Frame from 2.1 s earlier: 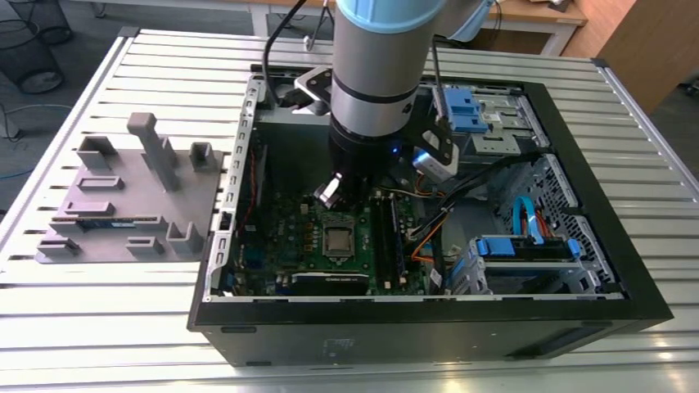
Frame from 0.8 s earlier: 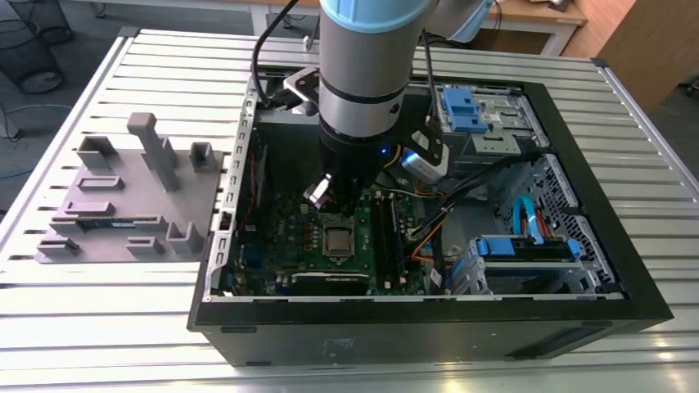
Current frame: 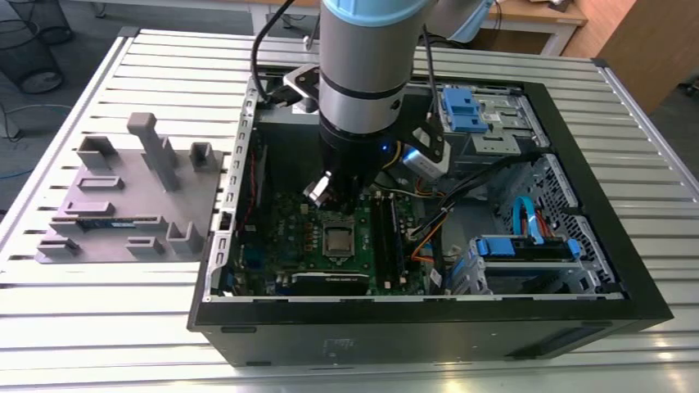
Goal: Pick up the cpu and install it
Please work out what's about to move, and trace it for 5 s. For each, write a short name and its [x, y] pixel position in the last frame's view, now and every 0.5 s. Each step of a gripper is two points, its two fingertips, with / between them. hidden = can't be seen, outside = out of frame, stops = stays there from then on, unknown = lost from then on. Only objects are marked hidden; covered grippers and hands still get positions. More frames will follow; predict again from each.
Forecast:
gripper: [349, 219]/[349, 219] [350, 216]/[349, 216] [350, 213]/[349, 214] [350, 213]/[350, 213] [350, 213]/[350, 213] [351, 212]/[351, 212] [354, 212]/[353, 212] [354, 212]/[354, 212] [354, 210]/[353, 210] stops

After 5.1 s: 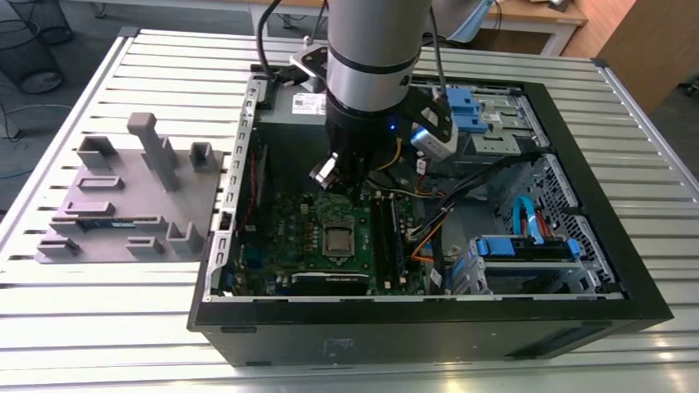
gripper: [354, 204]/[354, 205] [354, 202]/[354, 202] [355, 199]/[354, 199] [356, 196]/[356, 196] [359, 194]/[359, 194] [361, 193]/[361, 193] [364, 191]/[364, 191] stops

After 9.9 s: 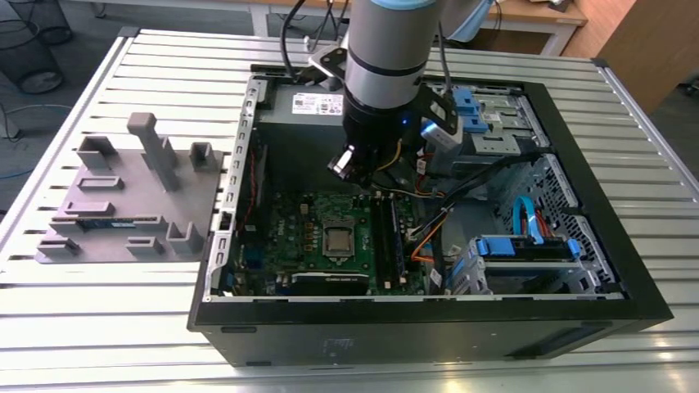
gripper: [365, 192]/[365, 192] [365, 193]/[364, 193] [364, 196]/[364, 196] [364, 199]/[364, 199] [364, 202]/[363, 203] [363, 207]/[363, 207] stops

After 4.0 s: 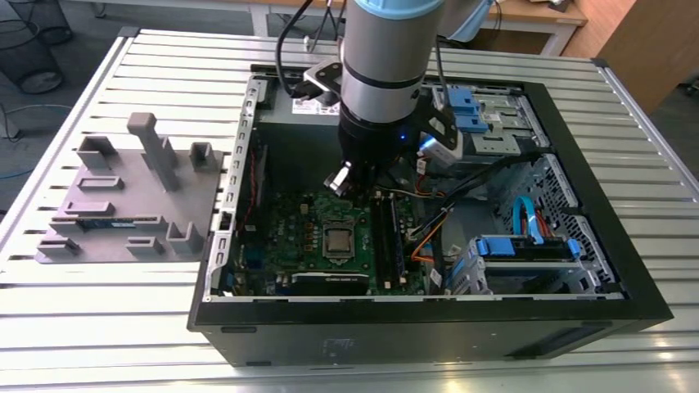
gripper: [363, 210]/[363, 210] [363, 211]/[363, 211] [364, 211]/[363, 211] [364, 211]/[363, 211] [364, 211]/[363, 212] [364, 214]/[363, 214] [364, 217]/[363, 217] [364, 220]/[363, 220] [364, 223]/[363, 223] stops

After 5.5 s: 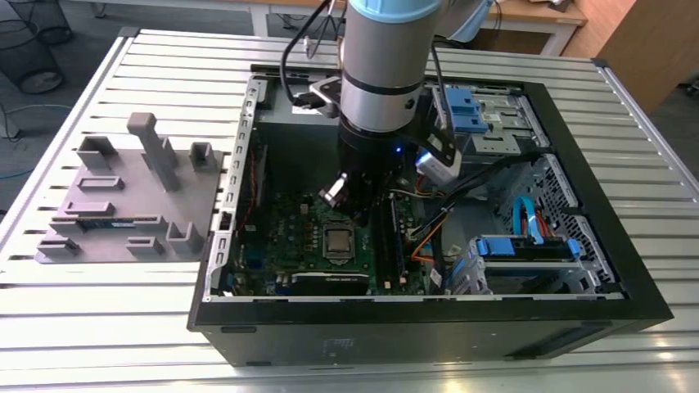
gripper: [363, 231]/[363, 231] [363, 232]/[363, 232] [363, 233]/[363, 233] [363, 236]/[363, 236] [363, 238]/[363, 239] [363, 241]/[363, 241] [363, 241]/[363, 241] [363, 243]/[363, 243] [363, 245]/[363, 245] stops

